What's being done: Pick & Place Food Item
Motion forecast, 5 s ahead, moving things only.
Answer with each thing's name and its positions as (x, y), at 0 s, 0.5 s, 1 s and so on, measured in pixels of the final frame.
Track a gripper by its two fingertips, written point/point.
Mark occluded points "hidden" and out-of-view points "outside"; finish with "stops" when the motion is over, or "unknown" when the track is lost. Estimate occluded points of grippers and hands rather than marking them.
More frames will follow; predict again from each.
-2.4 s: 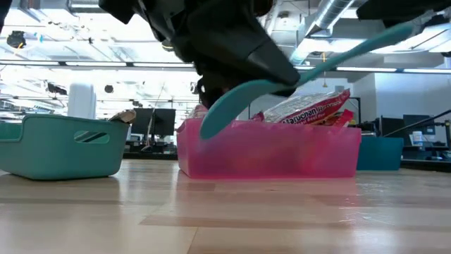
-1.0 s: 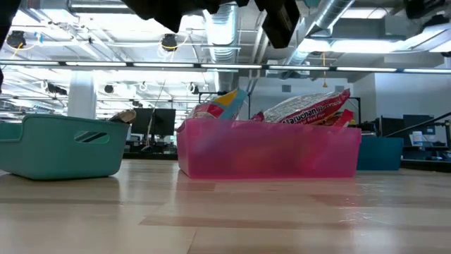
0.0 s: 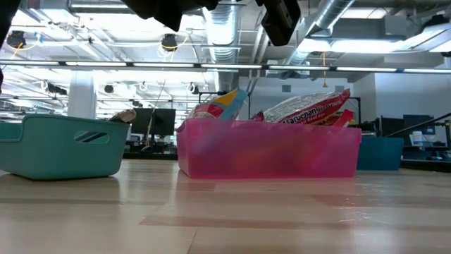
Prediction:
teal serving spoon: hidden hidden hidden hidden hidden hidden hidden (318, 4) (301, 10) (284, 14) (268, 12)
robot's left gripper: outside outside outside outside outside outside outside outside outside (227, 25)/(232, 19) (223, 34)/(228, 26)

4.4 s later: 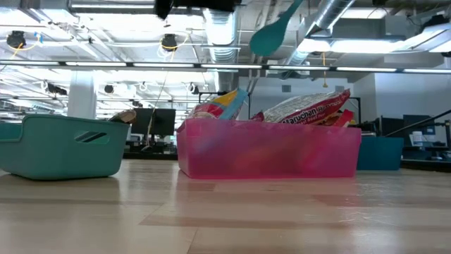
teal serving spoon: (288, 14) (272, 14) (254, 1) (250, 1) (248, 1) (248, 1) (244, 1) (222, 0) (199, 1) (144, 45) (104, 77)
robot's left gripper: (235, 7)/outside (223, 36)/(228, 28) (229, 18)/(233, 8) (233, 16)/(237, 6) (234, 13)/(237, 5) (234, 11)/(234, 10) (233, 10)/(233, 10) (209, 5)/(209, 5) (169, 16)/(169, 16) (90, 56)/(90, 56) (51, 67)/(52, 67)

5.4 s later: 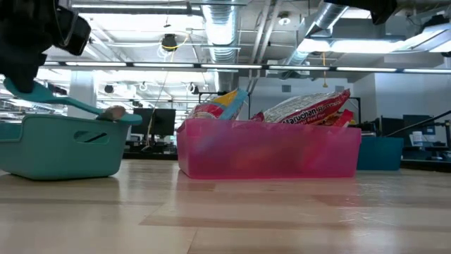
teal serving spoon: (72, 102) (71, 107) (71, 112) (70, 115) (79, 125) (75, 137) stops
robot's left gripper: (24, 93)/(24, 92) (36, 96)/(36, 96) (22, 114)/(22, 113) (22, 118)/(22, 118) (21, 121)/(22, 117) (28, 122)/(31, 115) (74, 92)/(74, 88) outside outside outside outside

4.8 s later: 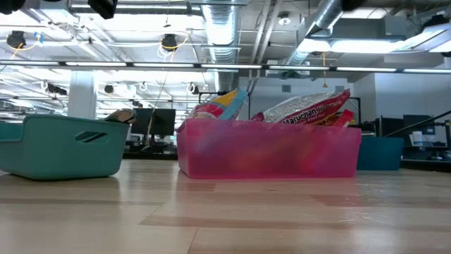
robot's right gripper: outside outside outside outside outside outside (359, 8)/(359, 8) (369, 10)/(369, 10) (369, 12)/(369, 12) (364, 14)/(364, 14) (359, 29)/(359, 29)

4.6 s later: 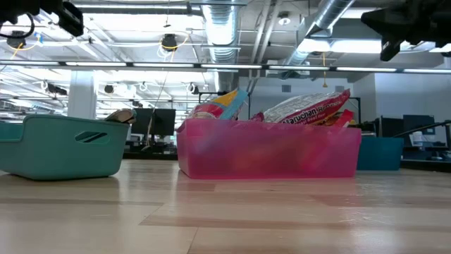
robot's left gripper: outside outside outside (79, 7)/(79, 7) (81, 34)/(80, 34) (83, 46)/(83, 46) stops
robot's right gripper: (362, 19)/(362, 19) (359, 29)/(359, 29) (354, 45)/(354, 45) (353, 64)/(353, 64) stops

